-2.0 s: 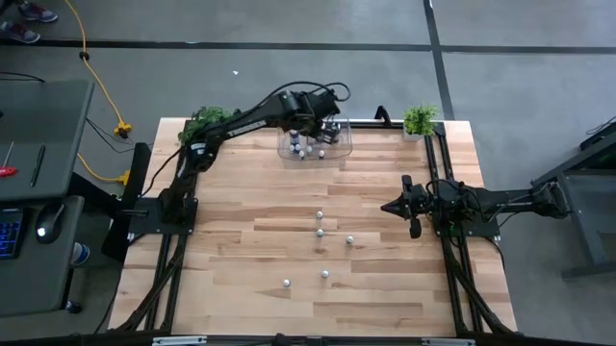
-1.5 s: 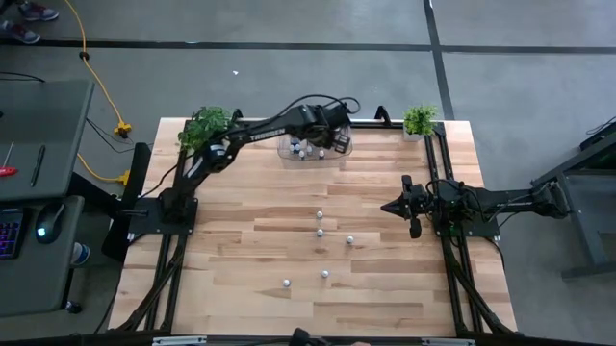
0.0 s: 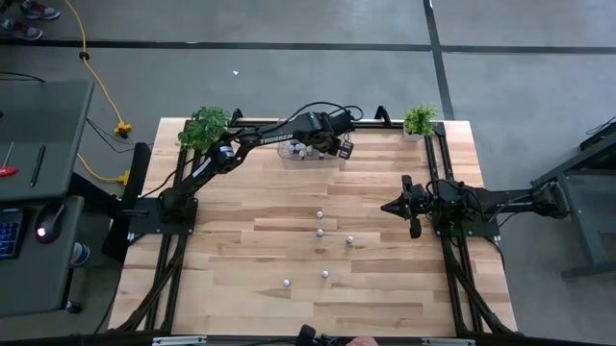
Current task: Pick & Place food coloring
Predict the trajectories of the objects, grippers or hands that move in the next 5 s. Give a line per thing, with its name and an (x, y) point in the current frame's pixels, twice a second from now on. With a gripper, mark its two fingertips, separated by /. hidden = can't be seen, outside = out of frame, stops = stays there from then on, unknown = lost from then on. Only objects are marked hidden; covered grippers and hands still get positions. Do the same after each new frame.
robot's left gripper: (328, 146)/(332, 147) (328, 151)/(333, 153) (329, 153)/(333, 154) (329, 149)/(337, 154) (329, 137)/(338, 142) (322, 140)/(330, 149) (318, 181)/(322, 193) (314, 209)/(316, 222) (303, 231)/(303, 245) (288, 250)/(295, 261) (288, 265)/(298, 272)

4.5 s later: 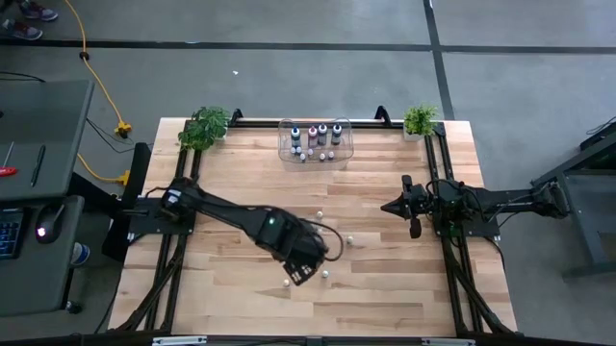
robot's left gripper: (288, 250)/(295, 261) (288, 265)/(298, 272) (278, 273)/(288, 278) (284, 282)/(294, 287) (282, 281)/(292, 287) (284, 283)/(290, 286) (287, 284)/(289, 285) (289, 286)/(291, 288) (294, 281)/(294, 284) (299, 255)/(299, 258) (295, 201)/(295, 204)

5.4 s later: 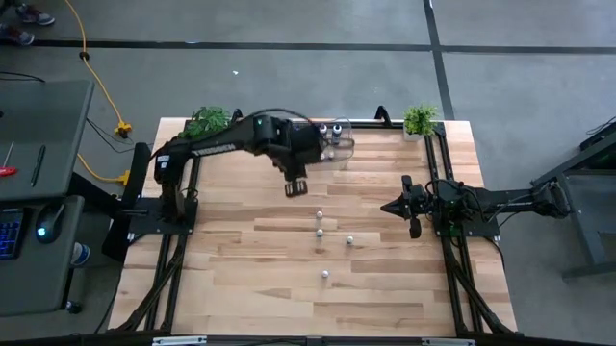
robot's left gripper: (301, 171)/(302, 173) (304, 146)/(305, 148) (314, 152)/(316, 153) (308, 149)/(310, 150) (307, 151)/(309, 152) (308, 153)/(310, 153) (309, 155)/(311, 155) (307, 154)/(312, 155) (308, 151)/(312, 153) (320, 138)/(324, 141) (317, 137)/(321, 141)

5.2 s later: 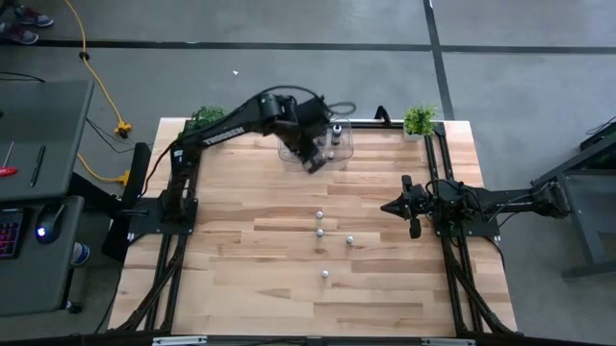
robot's left gripper: (311, 149)/(314, 154) (298, 185)/(300, 191) (304, 216)/(304, 222) (312, 236)/(312, 242) (317, 250)/(317, 256) (321, 260)/(321, 266) (323, 266)/(322, 280) (328, 265)/(325, 280) (329, 264)/(324, 279) (329, 266)/(325, 278) (327, 271)/(325, 278)

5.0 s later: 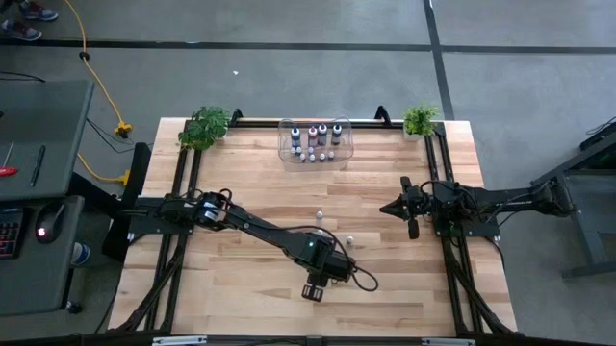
robot's left gripper: (327, 271)/(325, 278) (327, 273)/(326, 276) (334, 267)/(334, 270) (329, 254)/(329, 257) (305, 214)/(306, 217) (304, 175)/(306, 177) (310, 151)/(312, 153) (317, 139)/(319, 140) (323, 144)/(325, 144) (322, 146)/(324, 147) (322, 148)/(324, 149)

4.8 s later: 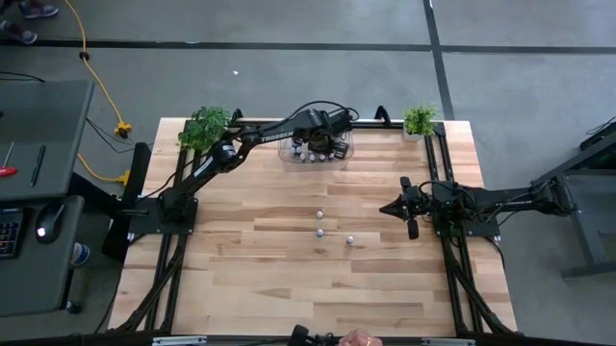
robot's left gripper: (322, 149)/(324, 149) (322, 150)/(324, 151) (321, 150)/(327, 152) (324, 147)/(330, 150) (325, 131)/(332, 135) (314, 139)/(319, 144) (312, 177)/(314, 185) (318, 212)/(316, 220) (344, 225)/(337, 239) (350, 225)/(345, 241) (352, 232)/(347, 246)

